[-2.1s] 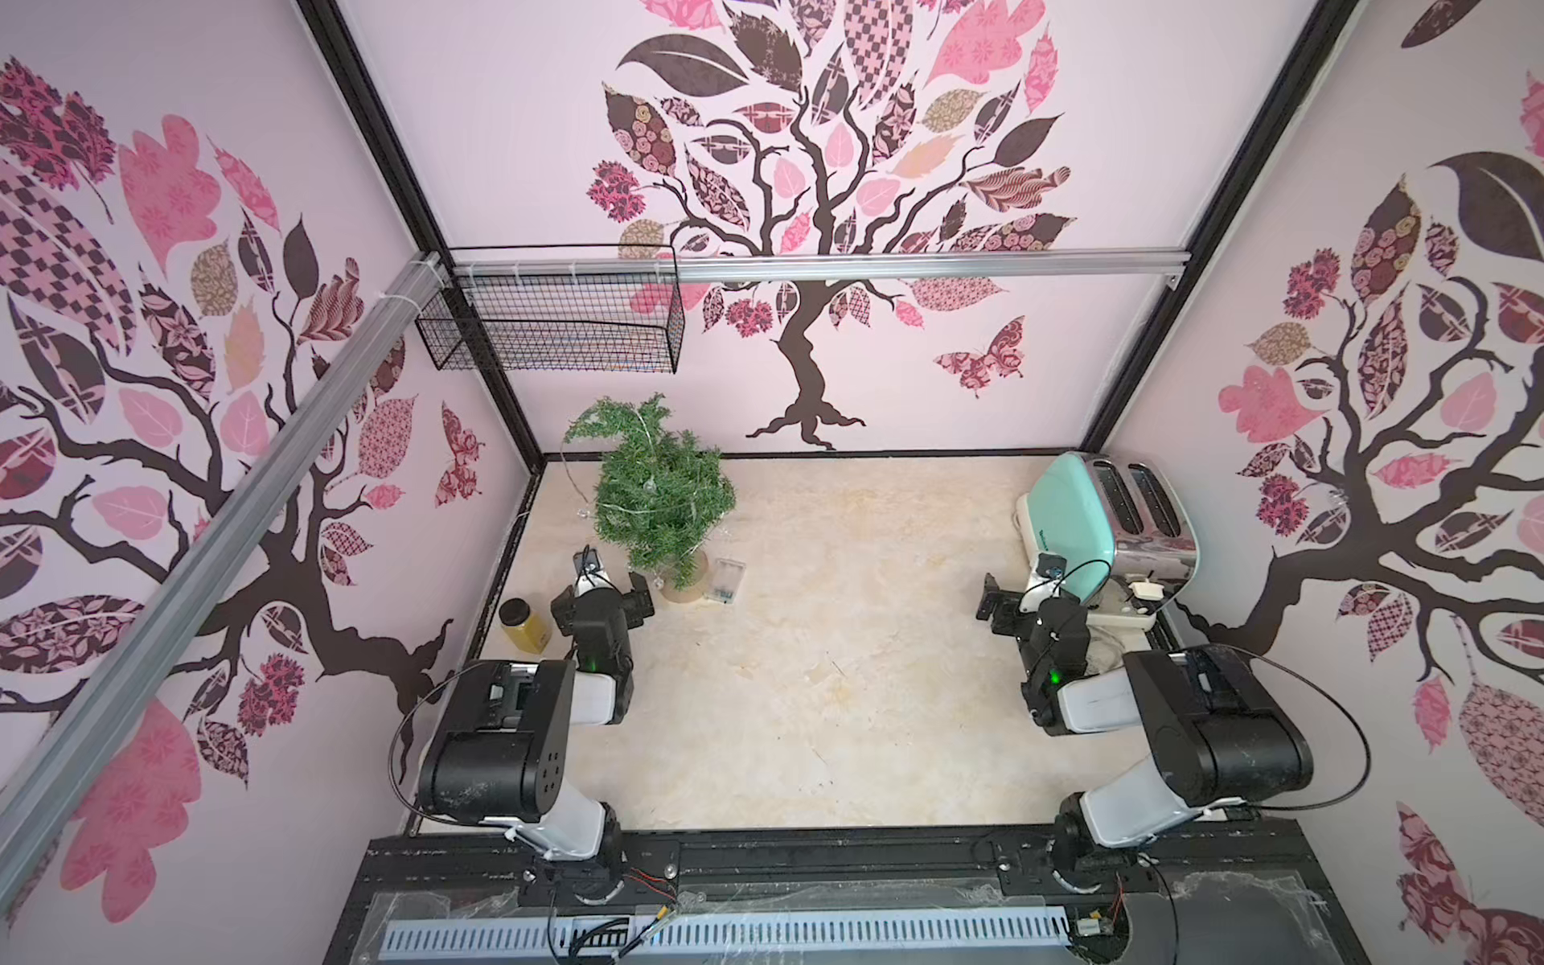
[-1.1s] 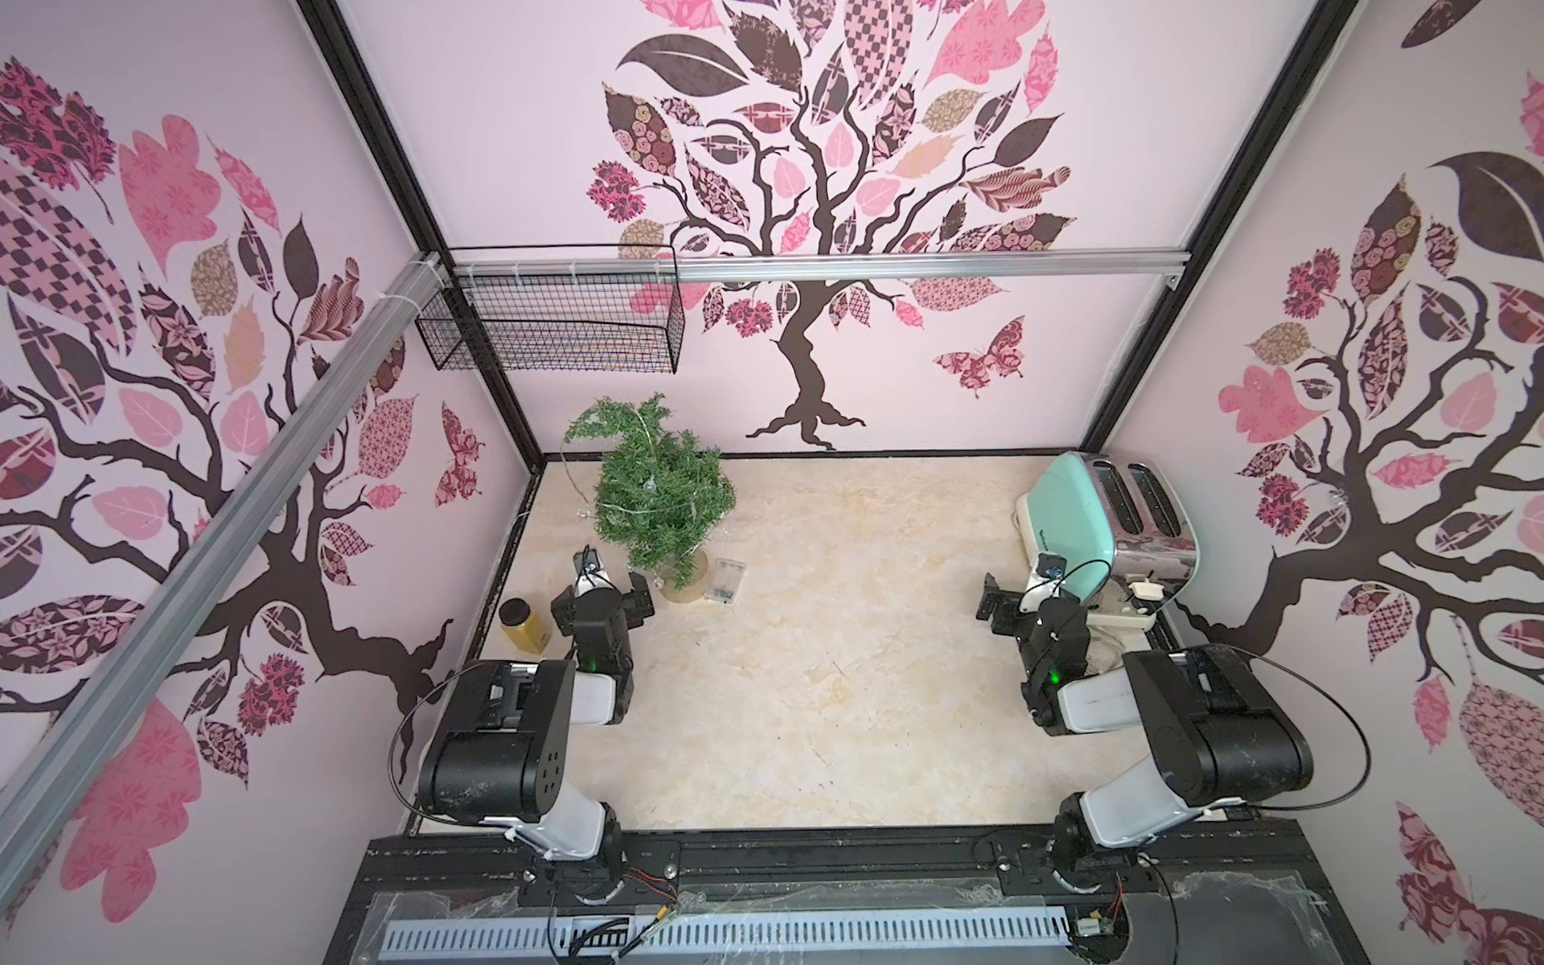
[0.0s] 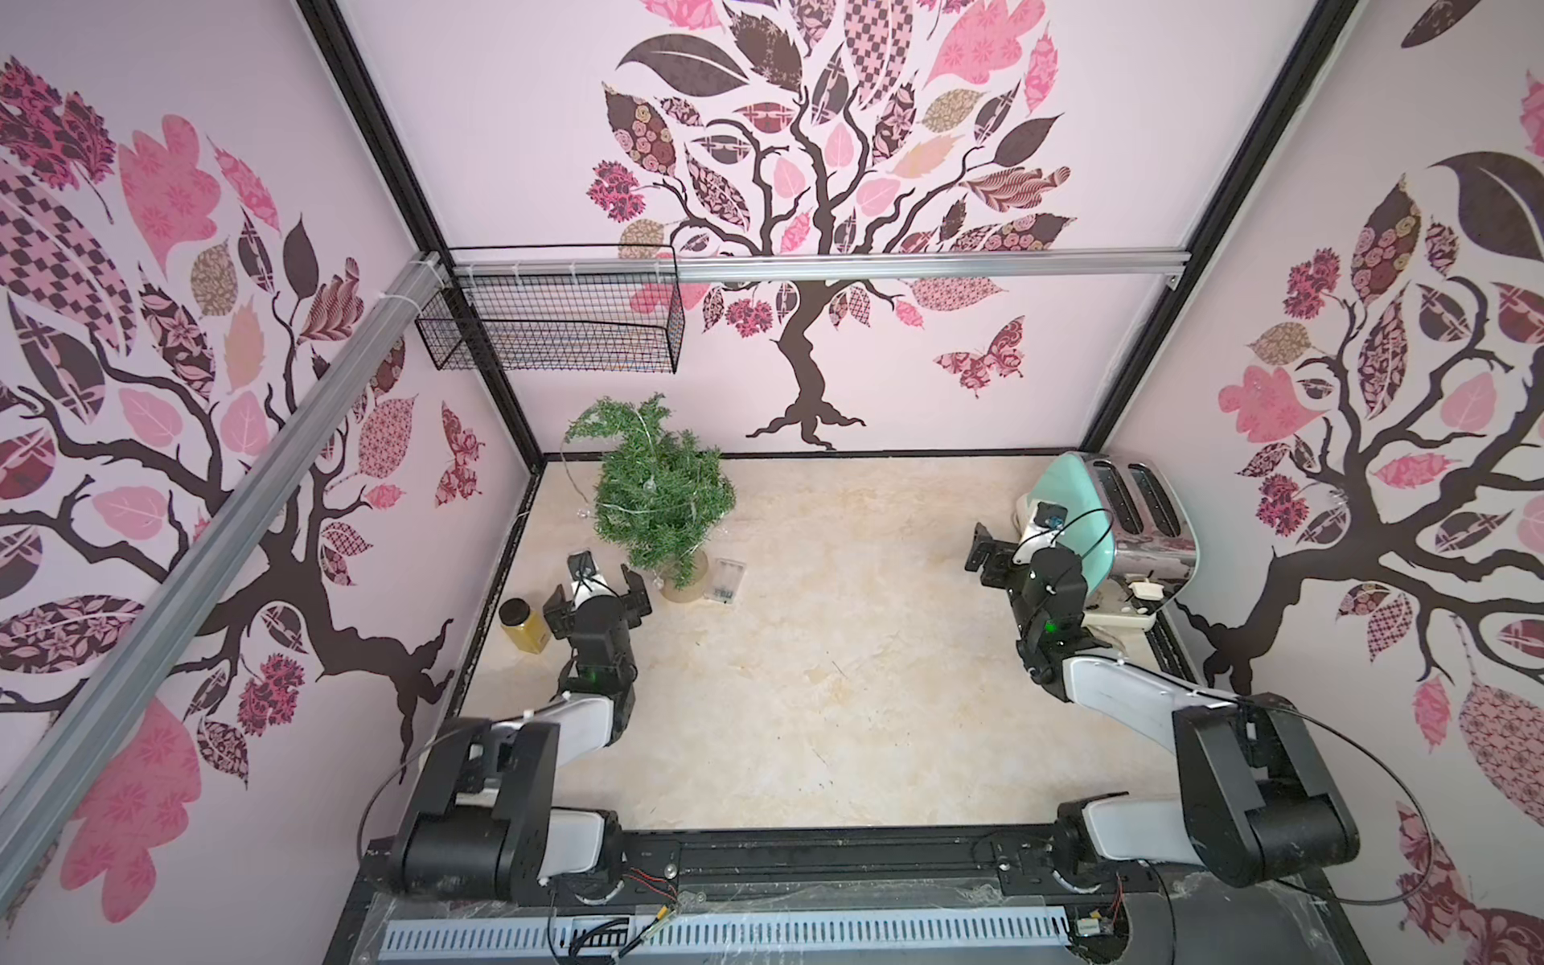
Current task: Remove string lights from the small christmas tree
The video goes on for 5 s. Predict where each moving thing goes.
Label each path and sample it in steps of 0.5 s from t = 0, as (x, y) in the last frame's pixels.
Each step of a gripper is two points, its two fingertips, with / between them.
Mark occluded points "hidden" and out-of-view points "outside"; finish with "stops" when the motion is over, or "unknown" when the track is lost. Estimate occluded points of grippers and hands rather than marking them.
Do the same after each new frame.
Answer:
small christmas tree: (661, 499) (661, 499) (661, 499) (661, 499) (661, 499) (661, 499) (678, 499) (749, 525) (782, 554) stops
string lights with battery box: (659, 514) (659, 514) (659, 514) (659, 514) (659, 514) (659, 514) (675, 514) (742, 545) (775, 576) stops
robot's left gripper: (561, 586)/(620, 566) (520, 596)/(559, 544) (558, 606)/(574, 561) (591, 607)/(595, 568) (609, 589)/(613, 548) (636, 553)/(641, 520) (674, 527)/(679, 505) (753, 543)/(759, 524) (763, 594)/(772, 571) (697, 598)/(714, 567) (625, 651)/(648, 607)
robot's right gripper: (977, 526)/(1035, 535) (1000, 539)/(1027, 583) (982, 528)/(1008, 567) (979, 523)/(1005, 562) (992, 508)/(1016, 545) (997, 502)/(1022, 540) (997, 503)/(1022, 540) (999, 505)/(1024, 543) (999, 510)/(1024, 548) (981, 509)/(1004, 546) (920, 518)/(937, 522)

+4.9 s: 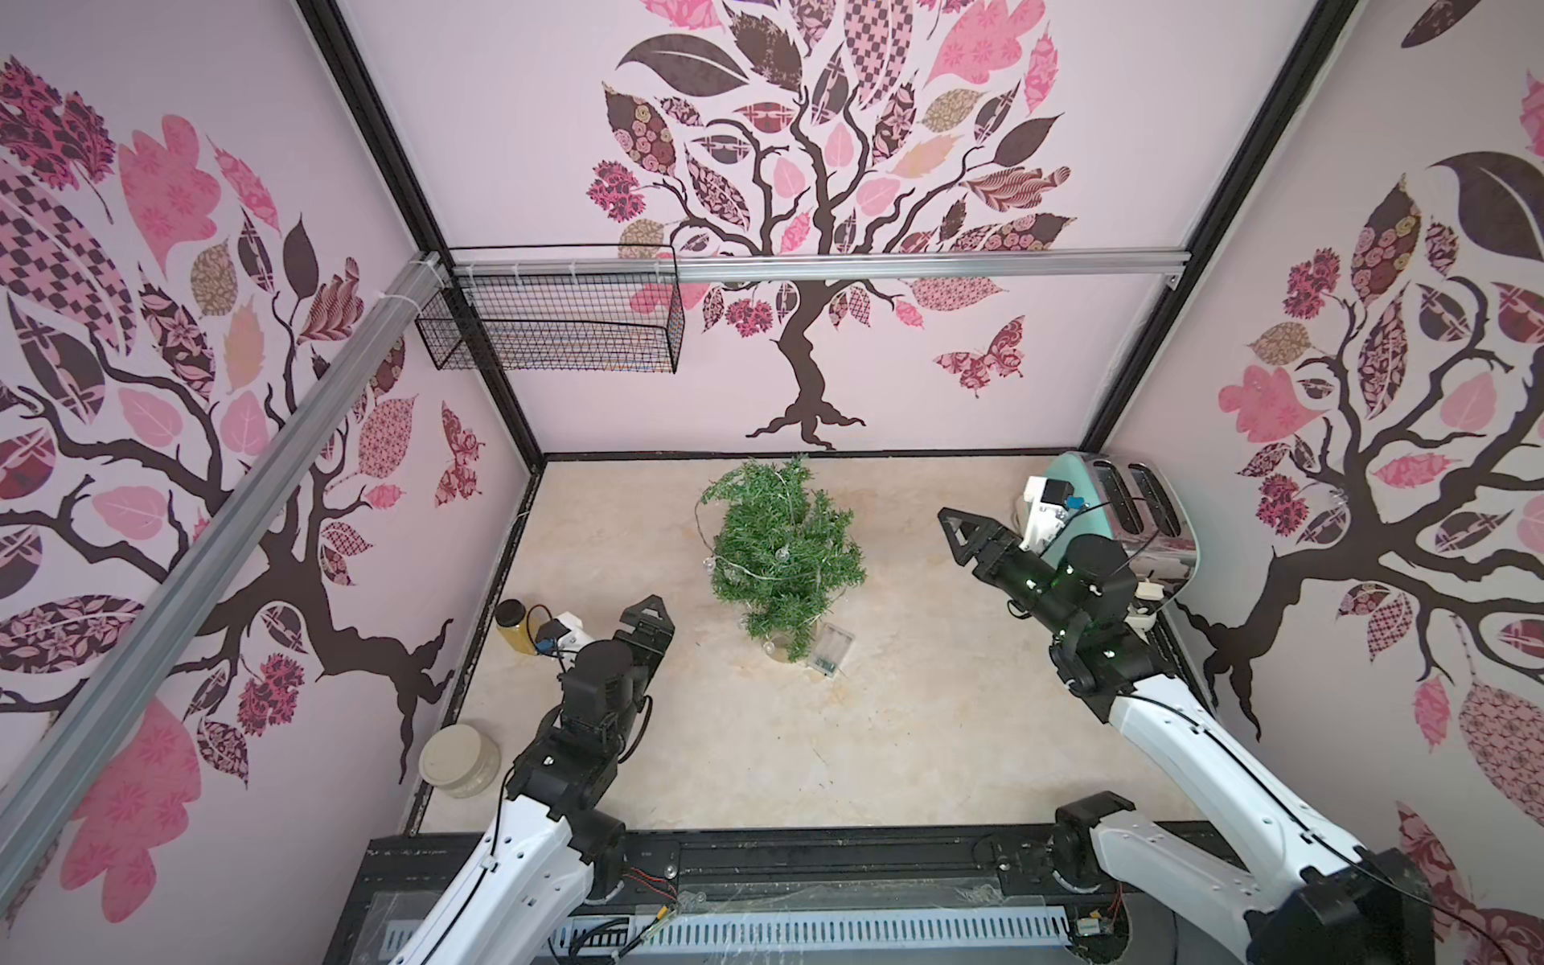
string lights with battery box: (777, 579) (777, 579) (777, 579) (777, 579) (777, 579) (776, 578) (774, 573) (770, 565) (755, 560) (759, 591) (809, 586)
robot's left gripper: (635, 642)/(657, 600) (616, 625)/(648, 586) (630, 617)/(668, 581) (630, 617)/(668, 581) (629, 617)/(667, 581) (630, 618)/(668, 582) (630, 609)/(666, 574) (625, 603)/(664, 570) (618, 602)/(658, 569) (589, 614)/(630, 577) (605, 594)/(647, 561)
robot's right gripper: (940, 512)/(959, 523) (829, 548)/(842, 538) (798, 529)/(810, 522) (785, 524)/(794, 518) (786, 518)/(789, 516) (792, 503)/(793, 503) (778, 462)/(779, 461) (754, 438)/(756, 437) (674, 430)/(675, 429) (669, 537)/(670, 535) (838, 487)/(839, 485)

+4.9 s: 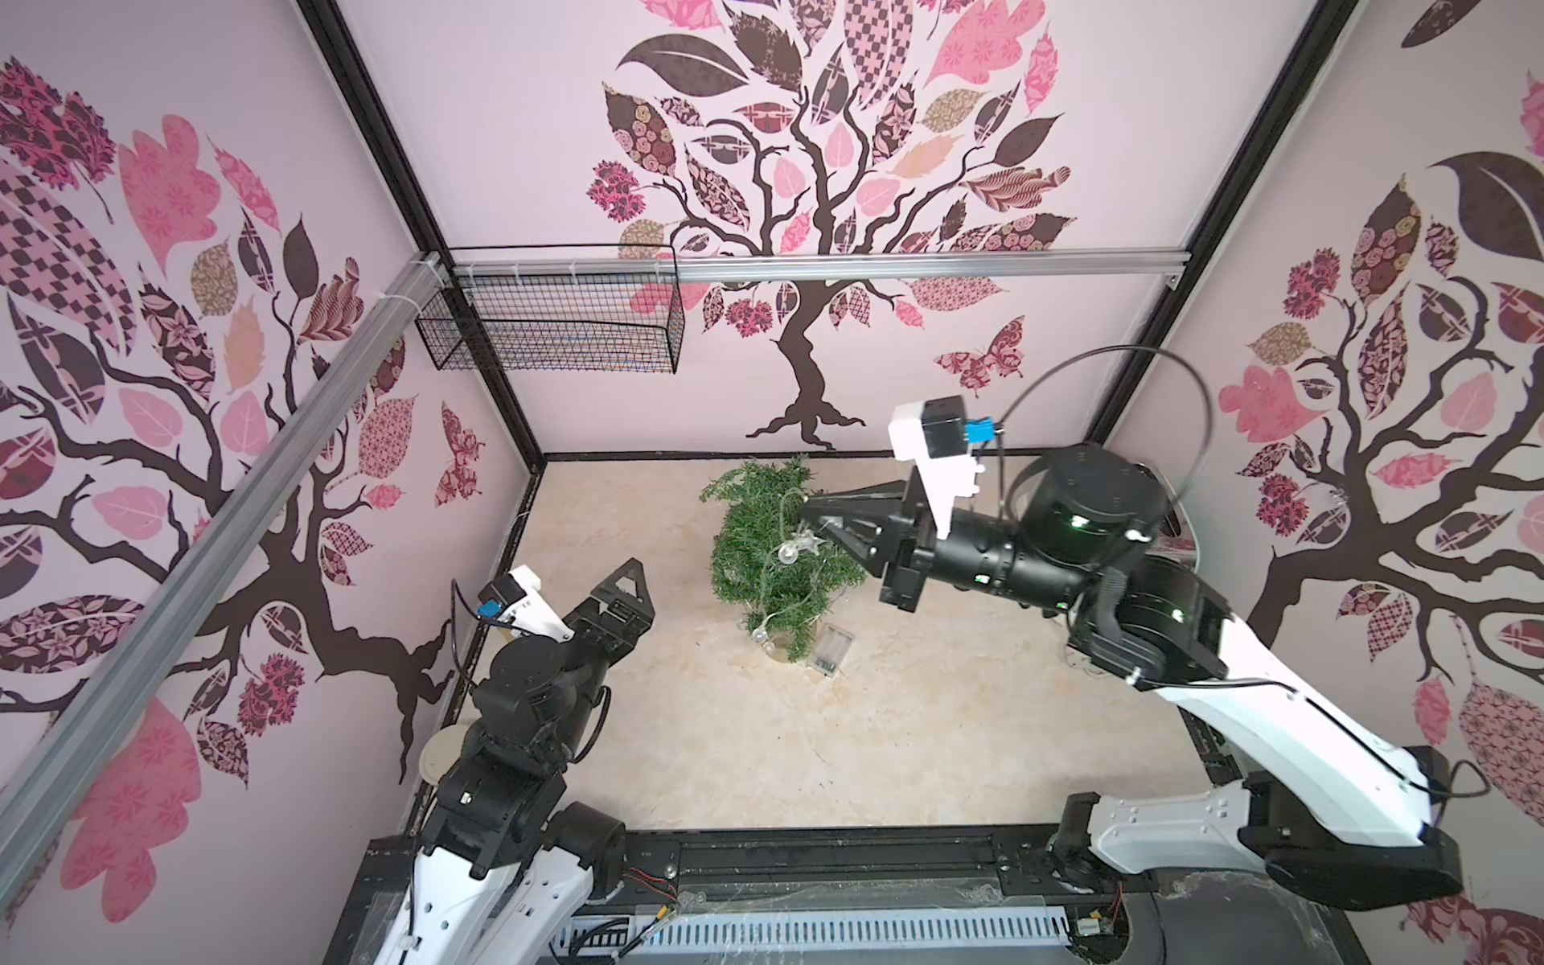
string lights with battery box: (801, 589) (835, 578) (839, 583) (849, 586) (850, 579) (848, 575) (847, 572) (847, 558) stops
robot's left gripper: (595, 601)/(637, 565) (678, 556)/(718, 558) (804, 572)/(850, 607) (835, 543)/(880, 575) (873, 549)/(881, 555) (912, 507)/(912, 507) (906, 479)/(906, 479) (917, 428)/(917, 428) stops
robot's right gripper: (803, 509)/(804, 506) (853, 471)/(854, 470) (870, 480)/(872, 479) (900, 487)/(902, 485) (899, 492)/(900, 490) (915, 481)/(916, 481) (984, 459)/(1024, 472) (946, 519)/(971, 520) (896, 520)/(926, 501) (882, 497)/(898, 482) (886, 484)/(887, 483)

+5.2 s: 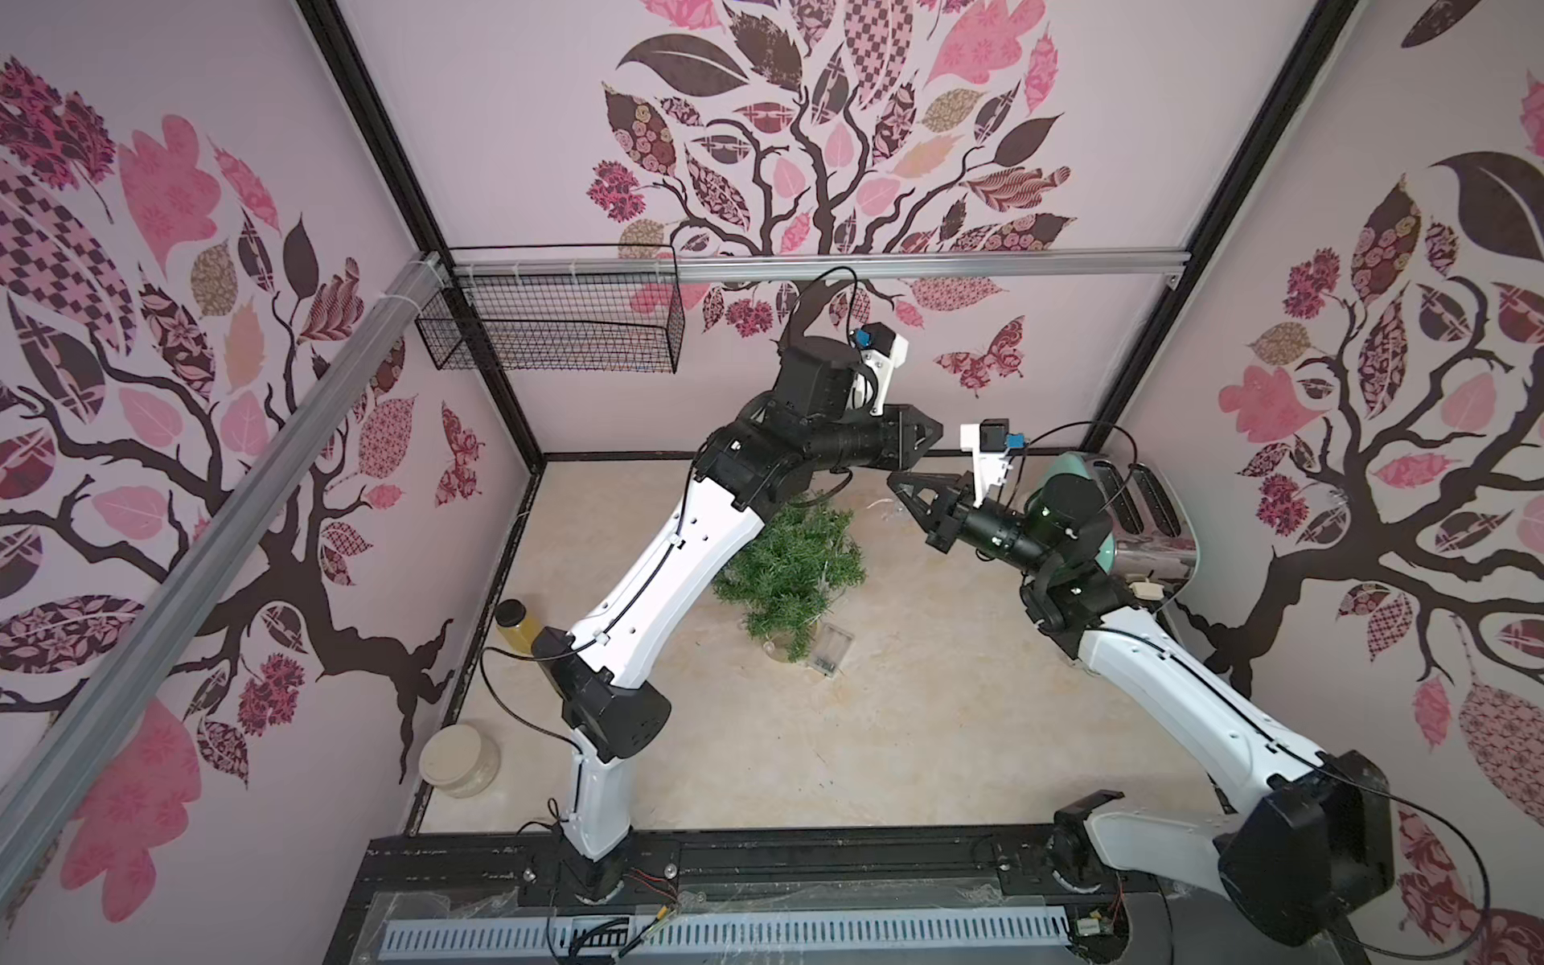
string lights with battery box: (849, 550) (849, 543) (842, 526) (826, 503) (807, 495) (797, 496) (792, 498) (786, 494) (778, 491) (767, 491) (756, 496)
robot's left gripper: (920, 427)/(935, 428) (883, 407)/(925, 408) (769, 377)/(815, 376) (693, 374)/(730, 360) (737, 408)/(766, 401) (776, 424)/(801, 423) (774, 418)/(795, 417) (743, 407)/(769, 402) (730, 409)/(752, 403) (701, 415)/(716, 410) (685, 414)/(686, 414)
robot's right gripper: (889, 479)/(890, 478) (901, 423)/(902, 422) (887, 364)/(888, 363) (843, 309)/(843, 308) (811, 292)/(812, 291) (778, 312)/(778, 312) (772, 334)/(772, 333) (782, 328)/(782, 327) stops

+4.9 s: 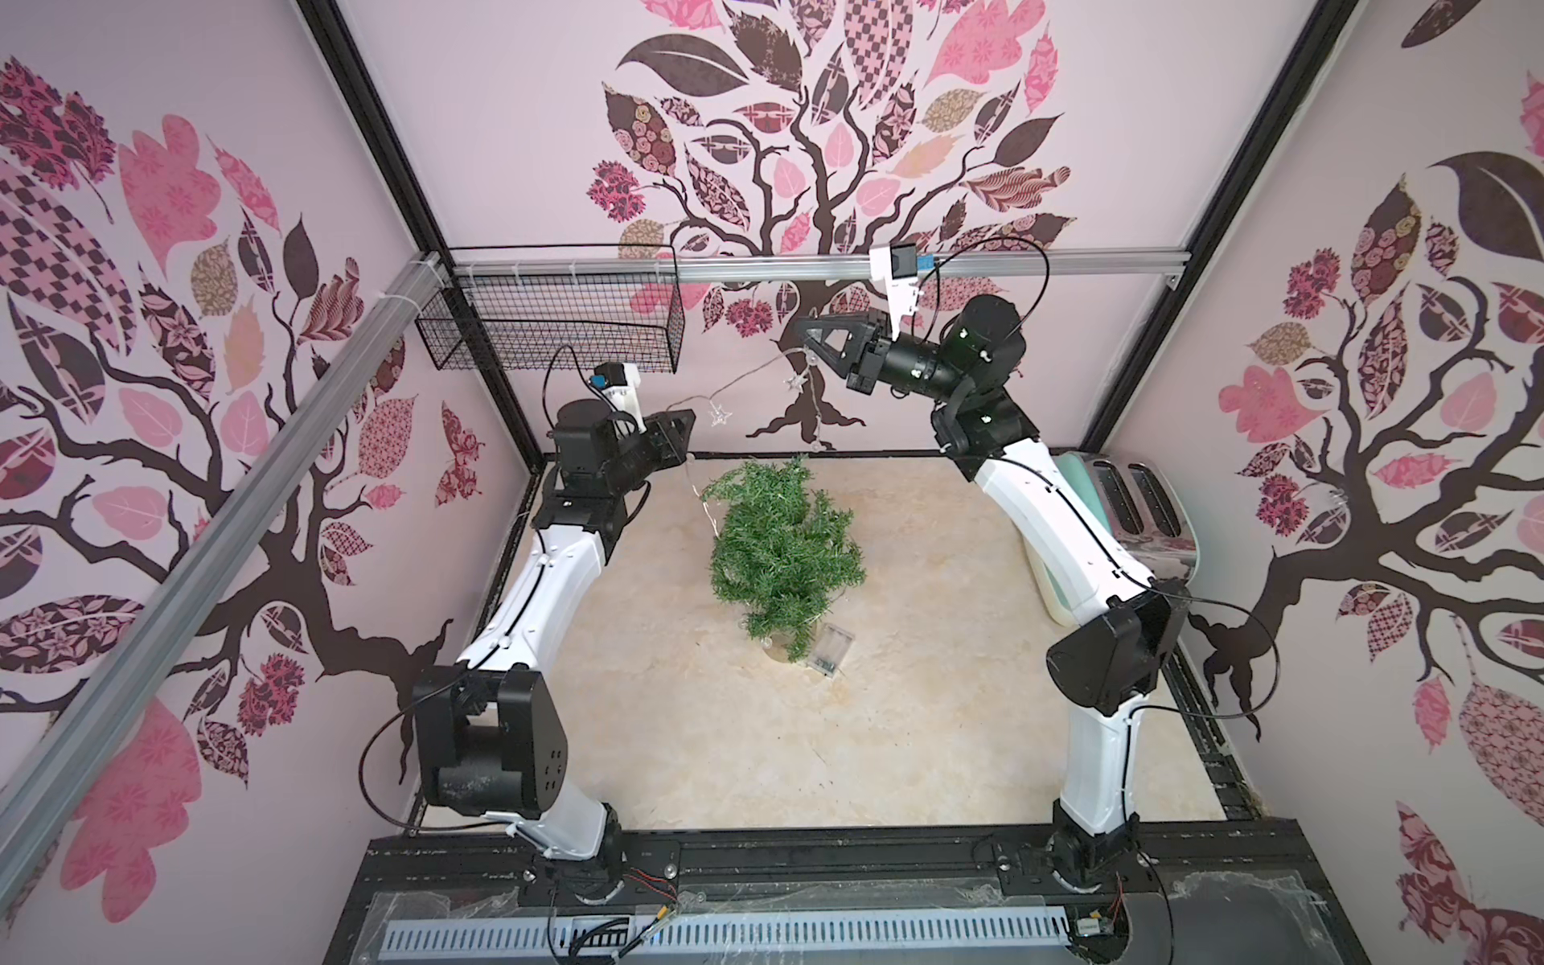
string lights with battery box: (757, 495) (750, 499) (750, 522) (749, 537) (752, 548) (747, 575) (748, 597) (739, 601) (740, 601) (748, 601) (762, 605)
robot's left gripper: (686, 412)/(691, 410) (669, 430)/(669, 430) (670, 450)/(670, 450) (657, 475)/(658, 475) (662, 477)/(662, 477) (642, 515)/(642, 515) (628, 571)/(628, 571) (593, 566)/(593, 566) (581, 553)/(582, 553) (606, 554)/(606, 554) (665, 561)/(665, 561)
robot's right gripper: (793, 326)/(794, 325) (794, 327)/(795, 326) (814, 368)/(815, 366) (817, 397)/(818, 395) (827, 402)/(829, 400) (813, 468)/(815, 466) (826, 517)/(827, 516) (834, 534)/(835, 532) stops

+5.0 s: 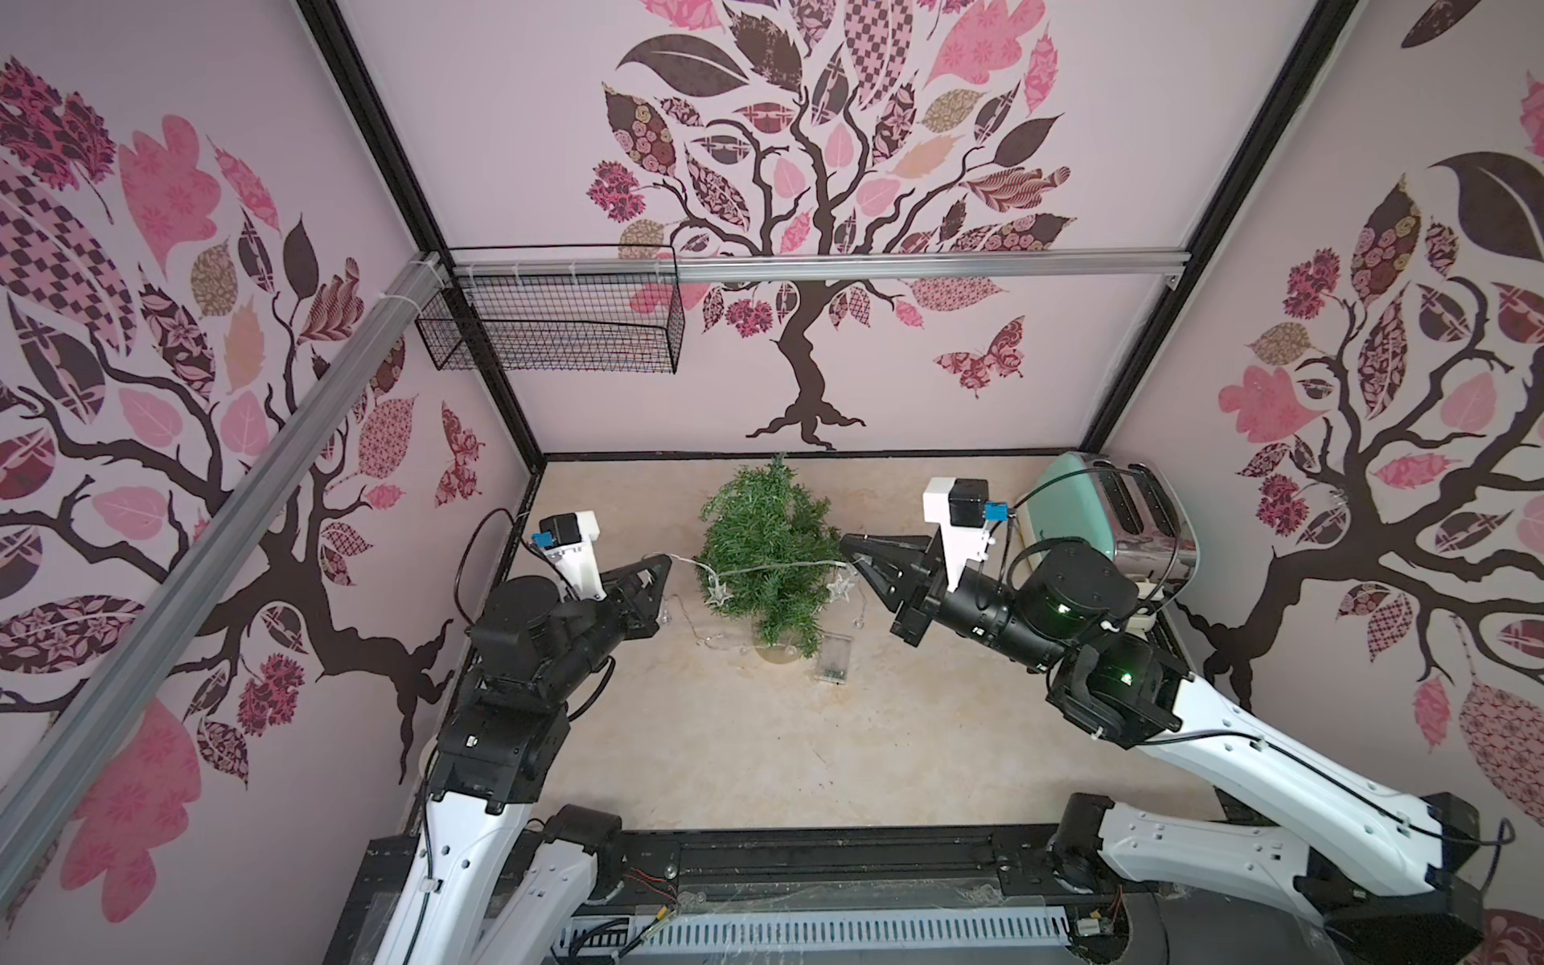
string lights with battery box: (762, 606) (765, 610) (767, 622) (797, 635) (834, 643) (866, 639) (876, 634) (871, 613) (876, 617) (878, 611) (876, 584)
robot's left gripper: (665, 560)/(665, 560) (670, 568)/(670, 568) (689, 580)/(689, 580) (788, 597)/(788, 597) (846, 571)/(846, 571) (916, 556)/(916, 556) (936, 540)/(936, 540) (921, 505)/(921, 505) (933, 514)/(933, 515) (934, 505)/(934, 505) (841, 470)/(887, 483)
robot's right gripper: (842, 543)/(843, 542) (840, 547)/(841, 546) (834, 567)/(835, 565) (849, 603)/(850, 601) (863, 638)/(863, 636) (857, 656)/(866, 620) (862, 637)/(882, 592) (893, 633)/(920, 585) (866, 604)/(887, 580) (890, 576)/(891, 574) (916, 465)/(918, 464)

